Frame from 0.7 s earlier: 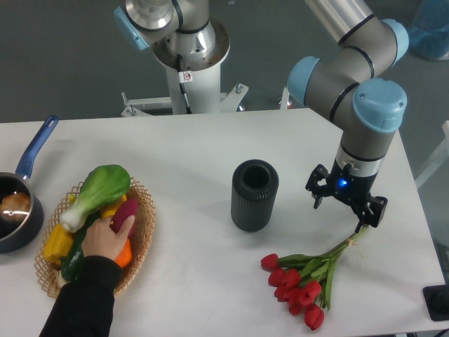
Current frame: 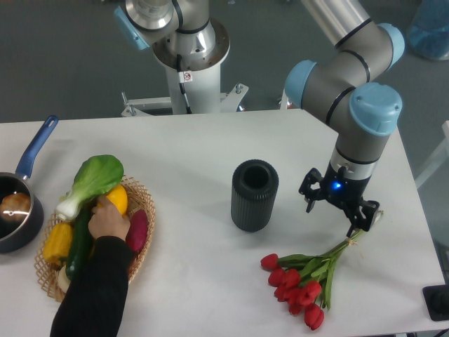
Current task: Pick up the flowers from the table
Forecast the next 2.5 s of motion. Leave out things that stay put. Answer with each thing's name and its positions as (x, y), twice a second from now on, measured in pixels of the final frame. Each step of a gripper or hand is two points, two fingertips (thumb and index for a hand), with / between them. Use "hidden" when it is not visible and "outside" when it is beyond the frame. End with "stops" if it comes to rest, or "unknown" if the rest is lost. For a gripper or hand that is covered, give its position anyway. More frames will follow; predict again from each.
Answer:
yellow mango: (114, 205) (105, 211) (102, 219) (108, 221) (112, 217) (116, 213)
white garlic bulb: (72, 278) (81, 282) (81, 282) (74, 284) (62, 288) (49, 292)
human hand: (127, 218)/(102, 198) (110, 217)/(88, 203) (99, 224)/(80, 209) (86, 239)/(77, 232) (57, 259)/(69, 270) (29, 279)/(62, 308)
gripper: (348, 232)/(311, 210) (328, 237)/(294, 215) (346, 256)/(311, 234) (347, 265)/(312, 243) (339, 271)/(307, 249) (327, 261)/(326, 260)

